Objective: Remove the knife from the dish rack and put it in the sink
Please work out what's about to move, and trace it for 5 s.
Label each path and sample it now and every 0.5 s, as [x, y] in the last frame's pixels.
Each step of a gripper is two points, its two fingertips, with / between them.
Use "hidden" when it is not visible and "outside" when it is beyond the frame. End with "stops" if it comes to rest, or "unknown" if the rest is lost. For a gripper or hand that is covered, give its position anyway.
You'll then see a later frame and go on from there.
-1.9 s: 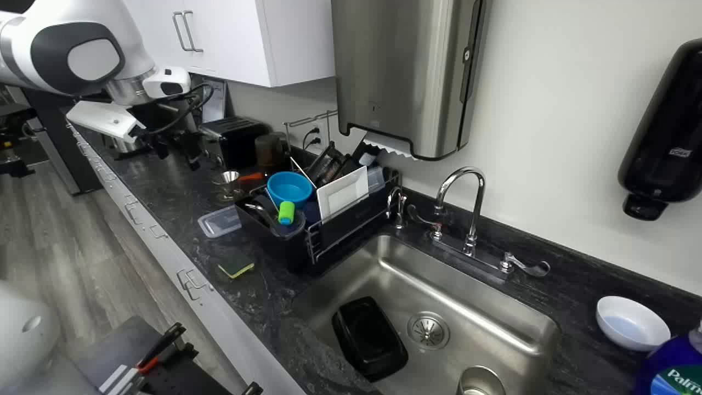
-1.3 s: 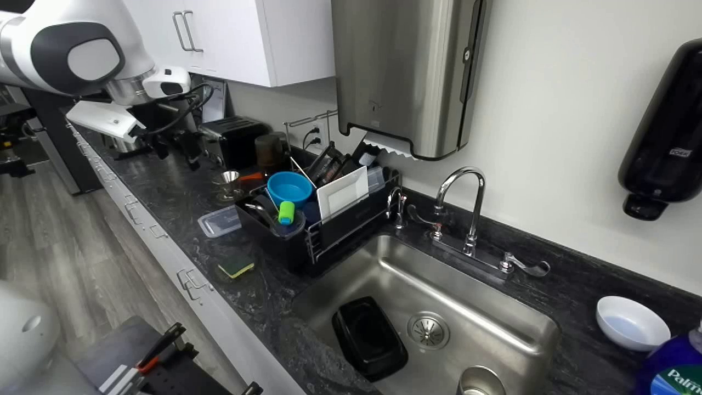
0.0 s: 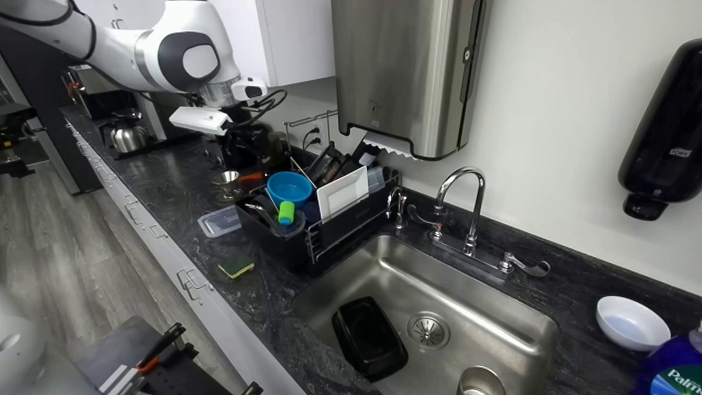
gripper: [268, 168]/[242, 162] [298, 166]/[272, 163] [308, 164]/[282, 163] [279, 164]/[246, 165] [241, 174]/[196, 173] [237, 210]/[188, 213] [238, 210]/[196, 222] [251, 207]/[219, 226] [268, 198]/[245, 223] [279, 190]/[263, 217] [285, 188]/[270, 215]

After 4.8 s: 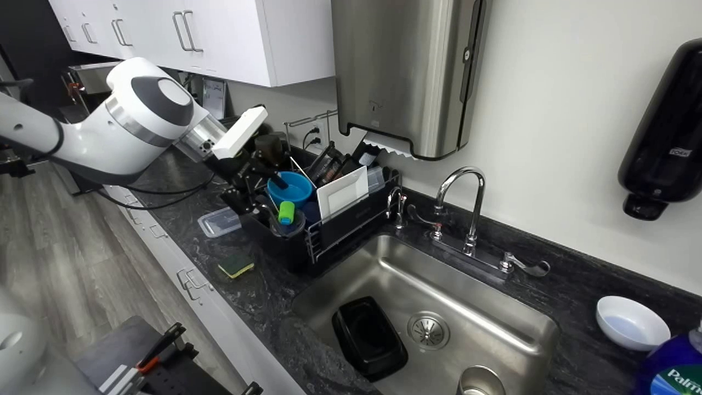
knife with dark handle: [275, 218] [276, 219] [276, 221] [278, 215] [279, 209] [280, 202] [284, 193] [292, 179] [302, 174] [314, 172] [321, 183]
gripper: [284, 187]/[269, 215] [286, 190]/[270, 217] [285, 201]/[275, 218] [282, 210]/[279, 214] [281, 200]/[278, 204] [282, 182]/[279, 186] [287, 168]/[284, 172] [291, 152]/[288, 156] [299, 146]/[296, 150] [310, 140]/[307, 143] [324, 156]/[319, 159]

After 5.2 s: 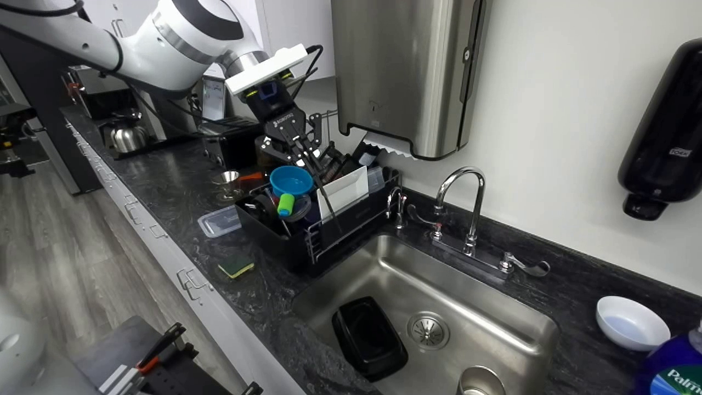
knife with dark handle: [320, 189] [334, 203] [344, 219] [354, 235] [359, 246] [365, 260] [360, 269] [345, 272] [331, 265] [343, 264] [352, 266]
gripper: [321, 170]/[316, 173] [332, 188]/[326, 191] [355, 209]/[349, 212] [351, 229]/[346, 230] [356, 241]/[350, 242] [362, 257]/[357, 256] [362, 266]/[357, 265] [342, 271]/[337, 270] [329, 267]/[323, 266] [343, 263]/[337, 262] [356, 268]/[351, 267]

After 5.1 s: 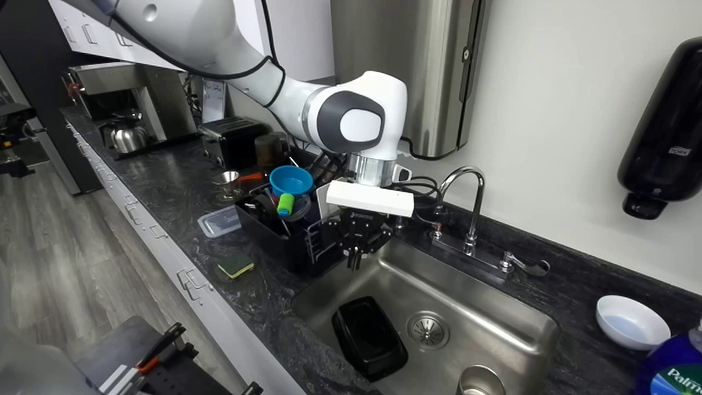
knife with dark handle: [354, 267] [354, 267] [353, 271] [353, 296] [356, 314] [361, 320] [363, 327] [365, 334] [369, 339] [374, 340] [376, 341]
black rectangular container: [370, 338] [370, 338] [370, 338] [370, 338] [370, 337] [370, 336] [370, 335] [371, 333] [376, 329] [381, 326] [384, 324]
gripper: [358, 268]/[352, 267] [358, 267]/[352, 267] [358, 268]/[352, 267] [357, 308]/[351, 307] [360, 314]/[355, 312] [364, 319]/[359, 318] [362, 329]/[356, 329] [360, 333]/[355, 332] [365, 344]/[360, 343] [372, 345]/[367, 345] [376, 345]/[370, 344]

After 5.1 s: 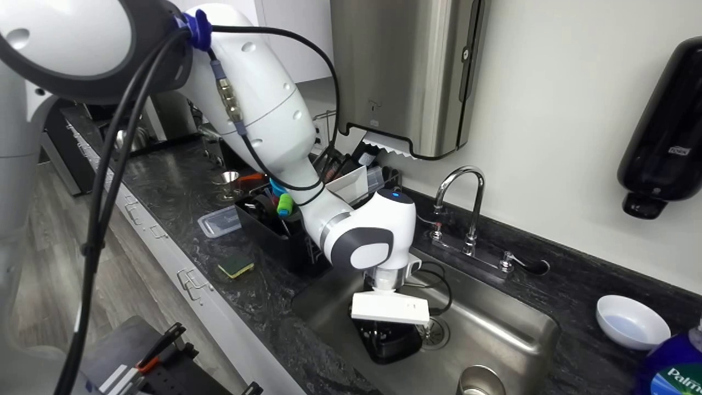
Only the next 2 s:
knife with dark handle: [376, 341] [378, 343] [373, 347] [364, 352] [363, 349]
gripper: [377, 344]/[372, 344] [380, 343]/[375, 343] [388, 344]/[369, 342] [401, 339]/[364, 335] [409, 320]/[372, 311]

